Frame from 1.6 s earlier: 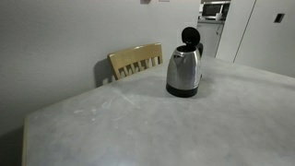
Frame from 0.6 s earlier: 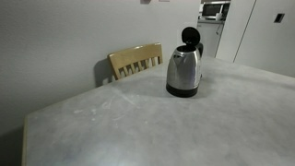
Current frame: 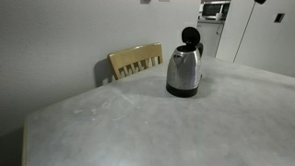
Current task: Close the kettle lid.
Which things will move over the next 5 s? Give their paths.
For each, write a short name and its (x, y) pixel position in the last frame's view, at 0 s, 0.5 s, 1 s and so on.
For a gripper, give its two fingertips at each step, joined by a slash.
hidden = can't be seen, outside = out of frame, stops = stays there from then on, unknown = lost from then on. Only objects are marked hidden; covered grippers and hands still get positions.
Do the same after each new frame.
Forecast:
gripper: outside outside outside outside (261, 1)/(247, 2) (258, 7)/(246, 8) (260, 1)/(249, 5) (233, 3)/(229, 9) (216, 13)/(213, 18) (209, 25)/(208, 26) (201, 29)/(201, 29)

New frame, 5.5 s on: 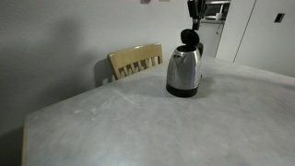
black kettle lid: (190, 38) (190, 39) (189, 39) (188, 42) (186, 46) stops
gripper: (195, 30)/(195, 30) (192, 33)/(192, 33) (189, 34)/(189, 34) (190, 39)/(189, 38) (191, 45)/(191, 45) (194, 47)/(194, 47) (196, 46)/(196, 46) (194, 45)/(194, 45) (194, 43)/(194, 43) (192, 43)/(192, 43) (189, 43)/(189, 43)

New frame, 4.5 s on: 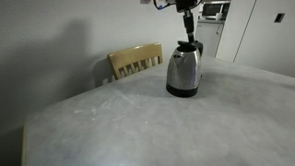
black kettle lid: (187, 45) (186, 46) (186, 47) (186, 46) (191, 36) (189, 39) (188, 41) (187, 43) (187, 46) stops
gripper: (192, 43)/(192, 43) (189, 43)/(189, 43) (188, 45)/(189, 45) (186, 43)/(187, 43) (188, 35)/(188, 35) (185, 36)/(185, 36) (194, 38)/(194, 38) (195, 39)/(195, 39) (189, 49)/(189, 48) (187, 49)/(186, 49) (186, 37)/(186, 37)

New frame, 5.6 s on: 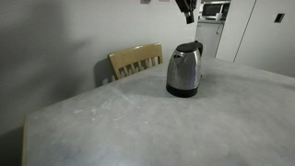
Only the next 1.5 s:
gripper: (191, 23)/(190, 24) (194, 22)/(188, 24) stops

